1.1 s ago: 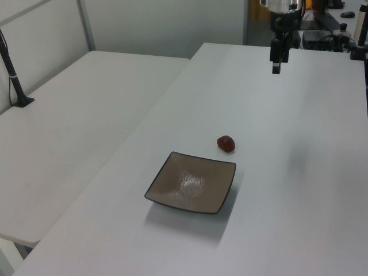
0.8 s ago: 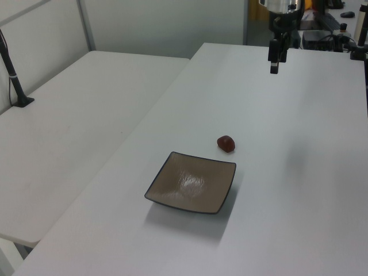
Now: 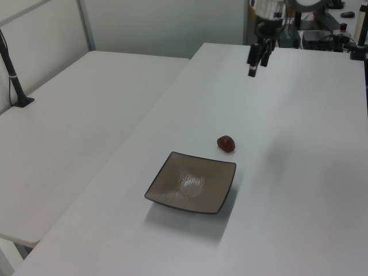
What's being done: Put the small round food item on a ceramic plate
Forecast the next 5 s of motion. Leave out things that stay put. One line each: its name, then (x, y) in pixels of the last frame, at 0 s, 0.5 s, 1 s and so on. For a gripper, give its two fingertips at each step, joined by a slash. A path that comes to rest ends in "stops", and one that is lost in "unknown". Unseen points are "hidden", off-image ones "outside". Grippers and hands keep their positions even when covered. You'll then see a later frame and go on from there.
small round reddish-brown food item: (226, 144) (226, 144) (226, 144) (226, 144) (225, 144) (222, 144) (217, 139) (202, 136) (190, 162) (178, 189) (177, 189)
gripper: (265, 68)/(254, 78) (255, 90)/(236, 98) (244, 119)/(223, 127) (234, 135)/(213, 144) (232, 146)/(213, 154) (225, 149)/(218, 152) (221, 143)/(214, 146) (204, 141)/(194, 143) (212, 159)/(190, 166) (222, 151)/(201, 162) (261, 120)/(256, 138)

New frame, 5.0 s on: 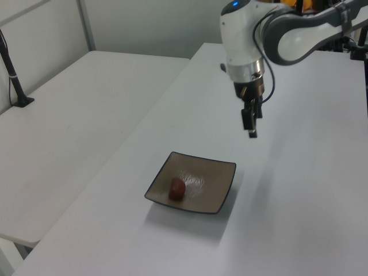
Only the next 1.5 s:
gripper: (260, 121)/(255, 140) (279, 71)/(273, 85) (285, 60)/(278, 71) unknown

